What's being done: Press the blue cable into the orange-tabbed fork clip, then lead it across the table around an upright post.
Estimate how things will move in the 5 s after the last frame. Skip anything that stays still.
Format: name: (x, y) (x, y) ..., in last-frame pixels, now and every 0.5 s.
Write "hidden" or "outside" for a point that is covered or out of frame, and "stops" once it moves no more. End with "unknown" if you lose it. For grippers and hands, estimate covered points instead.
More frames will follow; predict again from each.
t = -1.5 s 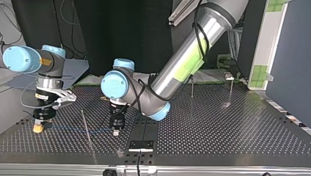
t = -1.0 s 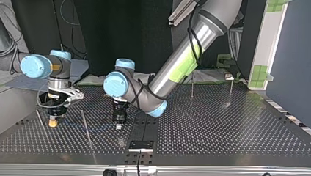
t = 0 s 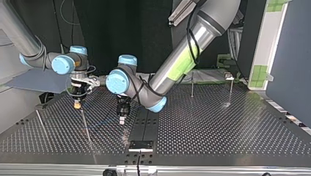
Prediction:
robot's left gripper: (123, 120) (124, 120) (124, 120) (125, 120) (125, 120) (126, 118) (126, 119) (124, 117) (120, 110) (117, 101) (121, 93)
robot's right gripper: (80, 104) (88, 95) (90, 88) (89, 84) (86, 81) (86, 77) (87, 75) stops

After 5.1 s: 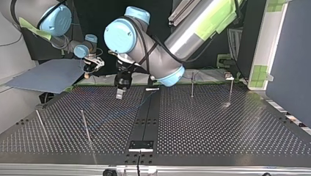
robot's left gripper: (121, 94) (111, 100) (96, 102) (89, 112) (97, 108) (106, 109) (111, 110) (105, 108) (104, 108) (106, 107) (107, 102)

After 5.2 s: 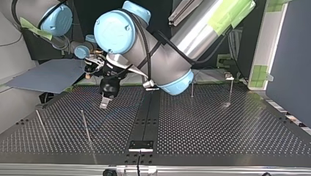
robot's left gripper: (105, 102) (102, 100) (107, 96) (117, 90) (130, 85) (149, 83) (156, 75) (162, 63) (163, 51) (164, 41) (160, 48)

